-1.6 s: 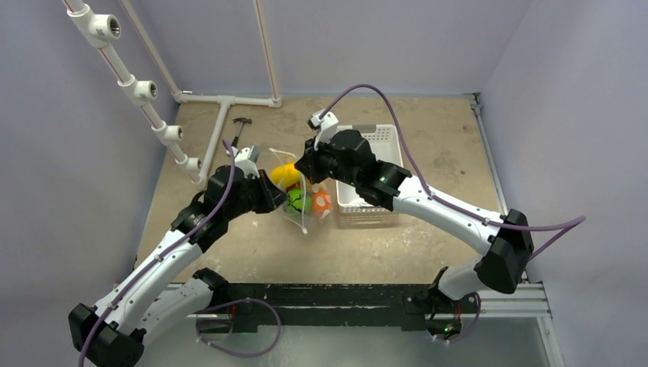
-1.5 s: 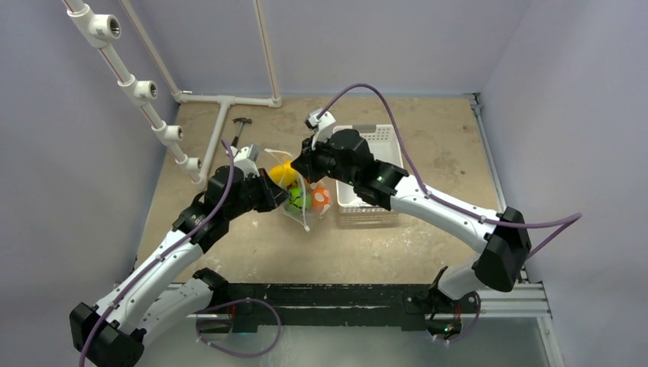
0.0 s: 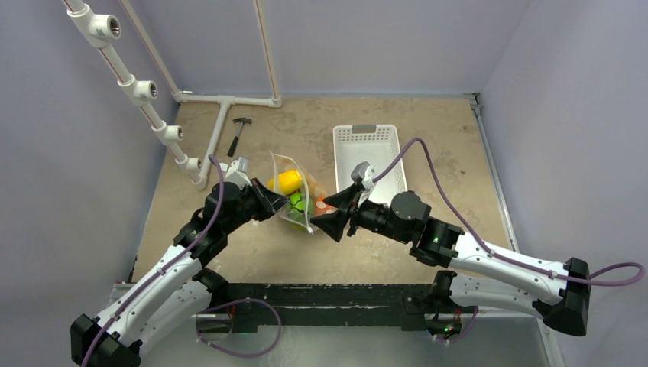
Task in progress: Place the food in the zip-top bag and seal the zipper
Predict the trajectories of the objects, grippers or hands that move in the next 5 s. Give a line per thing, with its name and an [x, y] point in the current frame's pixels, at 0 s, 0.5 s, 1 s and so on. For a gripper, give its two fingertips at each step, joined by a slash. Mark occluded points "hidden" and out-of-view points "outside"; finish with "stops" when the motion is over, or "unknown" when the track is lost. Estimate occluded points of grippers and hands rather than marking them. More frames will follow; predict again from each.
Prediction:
clear zip-top bag of toy fruit: [301, 196] [301, 196] [301, 196] [301, 196] [301, 196] [298, 197] [295, 210] [283, 246] [275, 276] [275, 290] [277, 297]
robot's left gripper: [289, 198]/[289, 198] [288, 199]/[288, 199] [288, 199]/[288, 199] [288, 199]/[288, 199] [289, 199]/[289, 199] [286, 203]/[287, 203] [261, 187]/[272, 184] [244, 171]/[261, 172] [264, 184]/[275, 201] [282, 217]/[282, 245] [285, 234]/[279, 265]
robot's right gripper: [311, 219]/[322, 202] [301, 241]/[314, 227] [303, 236]/[319, 227] [300, 233]/[315, 226] [305, 233]/[311, 230] [309, 228]/[309, 228] [306, 229]/[306, 229] [292, 231]/[292, 231] [285, 254]/[285, 254] [283, 275]/[283, 275] [286, 275]/[286, 275]

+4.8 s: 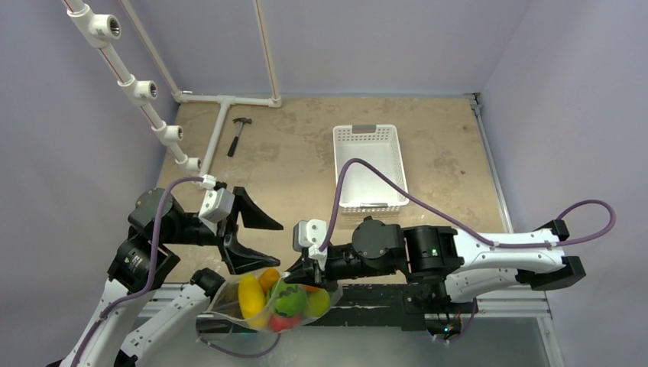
clear zip-top bag of toy fruit: [275, 299] [278, 292] [280, 283] [285, 275] [290, 272] [292, 268] [290, 266] [288, 266] stops
robot's left gripper: [284, 230]/[280, 260] [287, 237]/[280, 268] [289, 241]/[282, 270] [289, 236]/[284, 266] [289, 232]/[287, 259] [287, 230]/[286, 257] [286, 242]/[286, 242] [285, 244]/[285, 244] stops
robot's right gripper: [284, 277]/[284, 277] [287, 265]/[287, 265] [286, 262]/[286, 262] [287, 251]/[287, 251] [291, 247]/[291, 247] [294, 238]/[294, 238] [295, 237]/[295, 237] [301, 243]/[312, 226] [300, 254]/[309, 232] [291, 252]/[298, 230] [286, 254]/[291, 238]

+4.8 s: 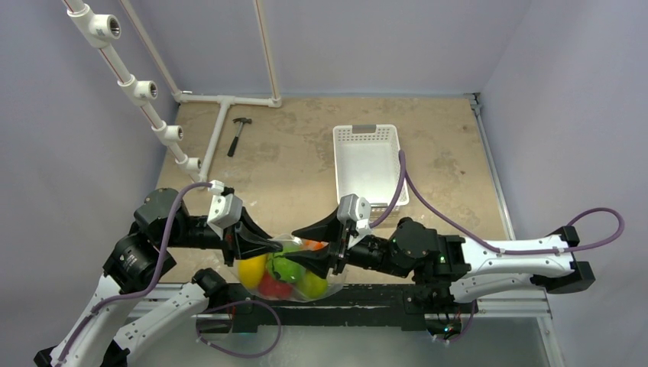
clear zip-top bag of toy fruit: [287, 271] [287, 270] [288, 272] [293, 275] [294, 282] [297, 289] [298, 288] [298, 287] [307, 284] [302, 277] [297, 278]
robot's left gripper: [283, 247]/[283, 247] [282, 249]/[282, 249] [282, 250]/[282, 250] [284, 240]/[283, 253] [286, 231]/[284, 256] [295, 233]/[292, 252] [295, 240]/[292, 253] [295, 245]/[294, 252] stops
robot's right gripper: [286, 254]/[292, 236] [286, 250]/[289, 240] [287, 244]/[287, 244] [287, 248]/[287, 248] [289, 257]/[289, 257] [289, 260]/[289, 260] [286, 261]/[286, 261] [287, 258]/[287, 258] [290, 254]/[290, 254] [309, 235]/[309, 235] [305, 256]/[311, 238]

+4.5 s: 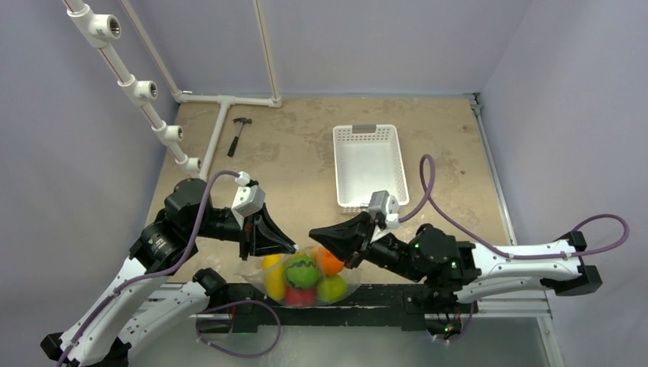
robot's right gripper: [310, 233]/[310, 233] [305, 259]/[311, 239] [297, 278]/[301, 250] [288, 277]/[291, 252] [284, 261]/[286, 246] [282, 267]/[283, 256] [283, 259]/[283, 259] [297, 246]/[297, 246] [300, 242]/[300, 242] [302, 242]/[303, 238] [293, 263]/[298, 237]

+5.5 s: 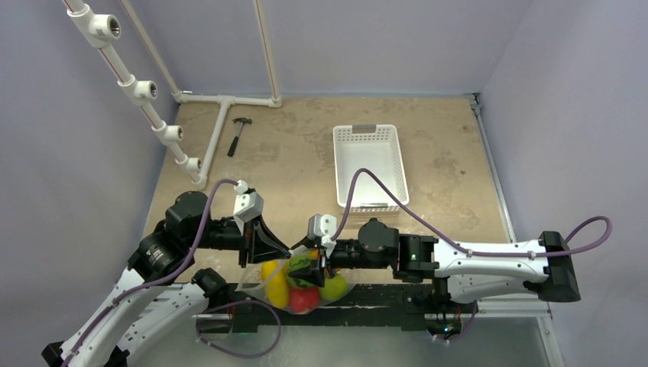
clear zip-top bag of toy fruit: [296, 281] [297, 279] [302, 273] [303, 271] [303, 271] [302, 269] [292, 275] [280, 278] stops
robot's left gripper: [291, 253]/[291, 253] [291, 253]/[291, 253] [288, 243]/[288, 243] [282, 244]/[283, 244] [277, 251]/[277, 251] [272, 256]/[272, 256] [274, 257]/[274, 257] [277, 256]/[277, 256] stops
robot's right gripper: [288, 273]/[291, 251] [287, 259]/[287, 259] [296, 241]/[296, 241] [299, 233]/[299, 233] [304, 230]/[304, 230] [310, 218]/[310, 218] [285, 235]/[295, 212] [278, 250]/[284, 221] [280, 258]/[281, 227] [284, 256]/[285, 235] [285, 251]/[285, 248]

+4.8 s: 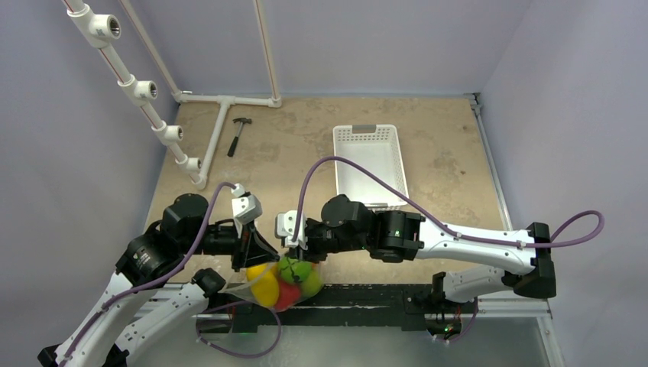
clear zip-top bag of toy fruit: [277, 281] [277, 275] [284, 264] [297, 247] [313, 231] [318, 226] [317, 209] [309, 218] [300, 230] [299, 229] [301, 223]
robot's left gripper: [280, 257]/[280, 257] [278, 253]/[278, 253] [275, 245]/[275, 245] [274, 239]/[274, 239] [273, 238]/[273, 239] [272, 236]/[272, 236] [264, 219]/[268, 225] [261, 189]/[278, 210] [290, 192]/[300, 219] [300, 203]/[305, 219] [307, 210]/[307, 210]
robot's right gripper: [285, 253]/[285, 241] [285, 248]/[285, 248] [290, 230]/[290, 230] [304, 208]/[304, 208] [323, 190]/[323, 190] [332, 185]/[332, 185] [333, 184]/[333, 184] [322, 189]/[322, 189] [309, 202]/[309, 202] [311, 202]/[311, 202] [314, 203]/[314, 203]

